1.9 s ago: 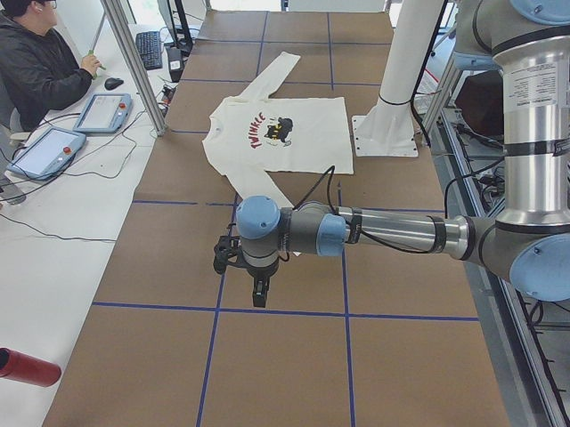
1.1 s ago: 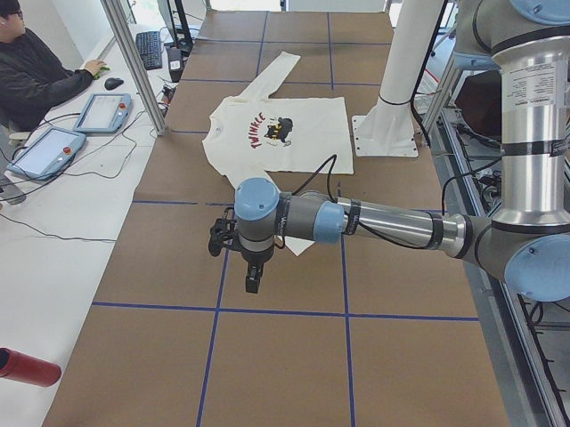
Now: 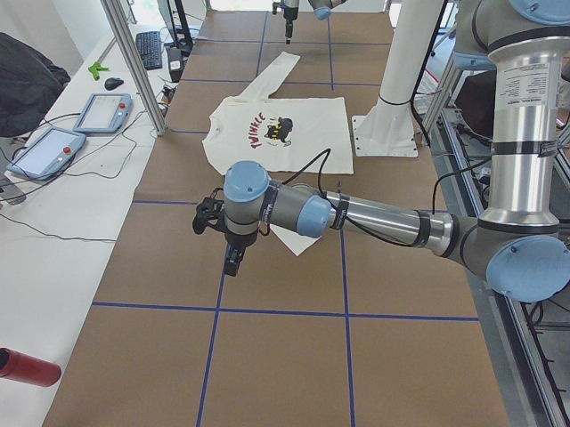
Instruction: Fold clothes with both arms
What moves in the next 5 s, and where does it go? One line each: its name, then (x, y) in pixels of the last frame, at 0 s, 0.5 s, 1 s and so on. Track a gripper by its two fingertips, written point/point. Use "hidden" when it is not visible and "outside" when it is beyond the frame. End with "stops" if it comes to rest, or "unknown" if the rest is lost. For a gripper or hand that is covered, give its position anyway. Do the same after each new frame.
robot's right gripper: (289, 43)/(288, 36) (288, 53)/(287, 46) (289, 56)/(289, 49) (292, 58)/(291, 51) (292, 59)/(292, 52) (292, 59)/(292, 55) (291, 57)/(291, 57) (286, 57)/(286, 56) (260, 64)/(260, 64) (232, 74)/(232, 74) (240, 118)/(240, 118)

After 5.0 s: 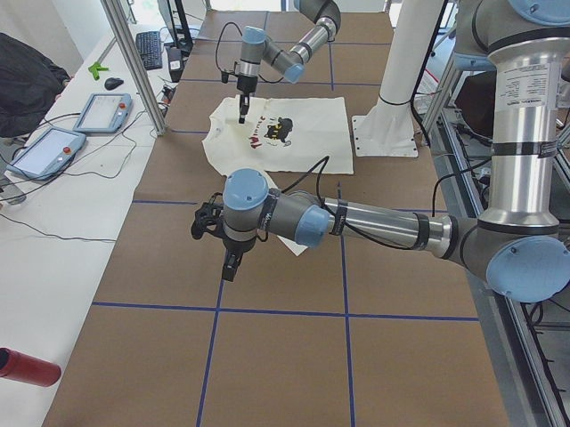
robot's left gripper: (230, 275)/(241, 246) (230, 276)/(241, 247) (229, 280)/(240, 251) (226, 281)/(238, 252) (231, 271)/(237, 243) (264, 260)/(262, 233) (296, 248)/(288, 225) (307, 254)/(299, 233) (311, 257)/(303, 236) (310, 258)/(303, 240) (308, 255)/(303, 244)
robot's right gripper: (241, 120)/(241, 120) (242, 137)/(242, 137) (246, 146)/(245, 145) (250, 149)/(248, 143) (250, 129)/(251, 119) (254, 89)/(255, 79) (261, 66)/(259, 55) (267, 62)/(264, 52) stops

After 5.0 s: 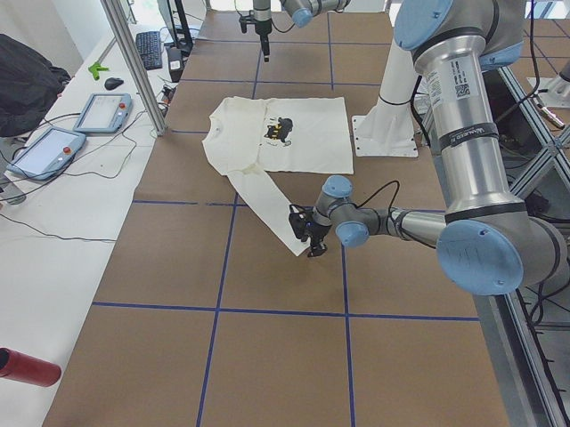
robot's left gripper: (308, 255)/(303, 244) (306, 249)/(305, 246) (306, 239)/(305, 239) (294, 206)/(294, 206) (268, 158)/(268, 158) (253, 107)/(253, 106) (250, 80)/(250, 79) (238, 79)/(238, 78) (244, 85)/(244, 85) (250, 89)/(247, 79) (251, 103)/(248, 85)
robot's right gripper: (267, 62)/(265, 52) (267, 61)/(265, 52) (268, 60)/(266, 50) (275, 55)/(274, 45) (283, 49)/(282, 39) (287, 46)/(286, 36) (286, 46)/(285, 36) (285, 46)/(285, 36) (285, 47)/(284, 37) (284, 47)/(283, 38) (281, 50)/(281, 40)

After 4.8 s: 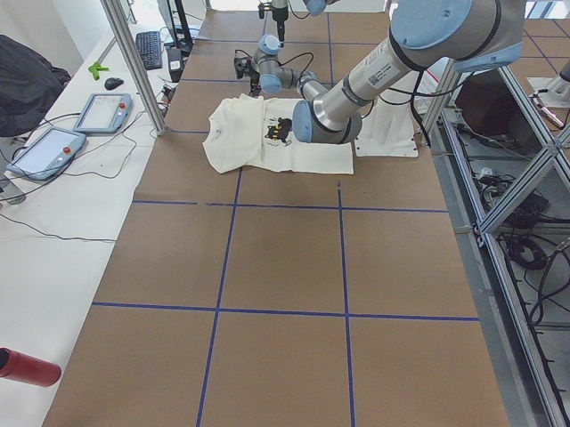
robot's left gripper: (250, 95)/(247, 78) (252, 114)/(250, 96) (261, 132)/(263, 114) (268, 142)/(272, 123) (270, 138)/(274, 119) (270, 136)/(274, 117) (270, 136)/(274, 117) (271, 142)/(275, 123) (294, 160)/(291, 141) (332, 169)/(324, 152) (351, 175)/(342, 160)
robot's right gripper: (283, 48)/(282, 38) (282, 58)/(283, 49) (296, 80)/(298, 72) (316, 94)/(318, 86) (331, 101)/(332, 91) (337, 103)/(339, 94) (338, 102)/(338, 99) (338, 98)/(338, 98) (336, 93)/(336, 93) (332, 89)/(332, 89) (331, 88)/(331, 88)

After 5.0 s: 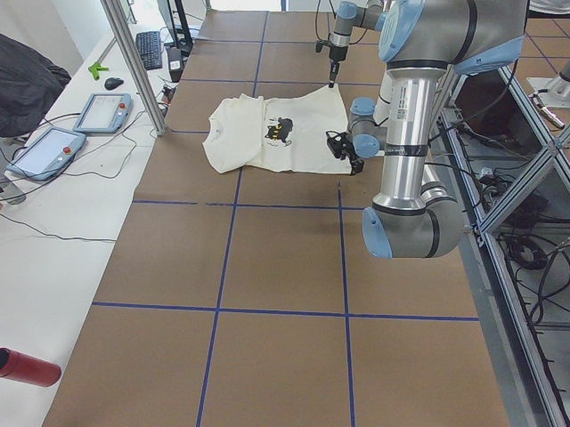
cream long-sleeve shirt with cat print: (278, 133) (278, 133) (278, 133) (278, 132) (278, 131) (283, 130) (297, 128) (300, 129) (291, 133) (285, 134) (281, 134)
robot's left gripper: (351, 175)/(342, 161) (354, 177)/(346, 165) (354, 178)/(347, 167) (353, 176)/(348, 170) (350, 171)/(350, 171) (354, 153)/(353, 153) (370, 141)/(370, 141) (379, 133)/(379, 133) (346, 131)/(346, 131) (322, 140)/(322, 140) (299, 145)/(299, 145)
robot's right gripper: (331, 88)/(331, 88) (331, 87)/(331, 87) (330, 86)/(330, 86) (330, 86)/(330, 86) (329, 85)/(330, 85) (333, 80)/(333, 80) (349, 70)/(349, 70) (353, 66)/(353, 66) (328, 73)/(328, 72) (304, 75)/(304, 74) (290, 76)/(290, 76)

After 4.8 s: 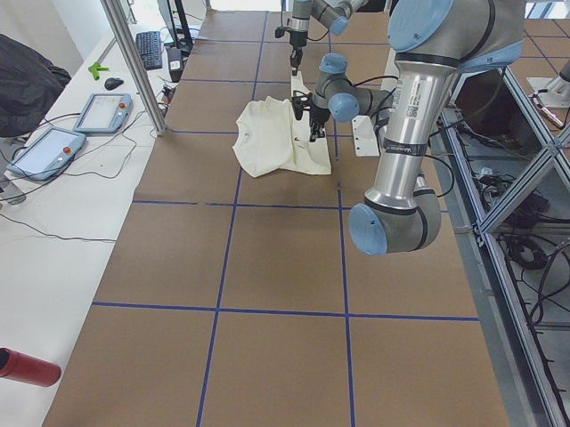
robot's left gripper: (311, 142)/(311, 141) (288, 148)/(288, 148) (265, 152)/(265, 151) (251, 165)/(251, 164) (247, 164)/(247, 164) (247, 164)/(247, 164) (247, 167)/(246, 160) (248, 162)/(246, 145) (254, 153)/(252, 135) stops
robot's right gripper: (295, 76)/(295, 76) (281, 76)/(282, 76) (267, 78)/(267, 78) (258, 86)/(259, 86) (254, 90)/(254, 90) (252, 92)/(252, 92) (250, 94)/(254, 91) (263, 96)/(270, 90) (295, 96)/(299, 89) (302, 100)/(305, 93) (301, 102)/(304, 94)

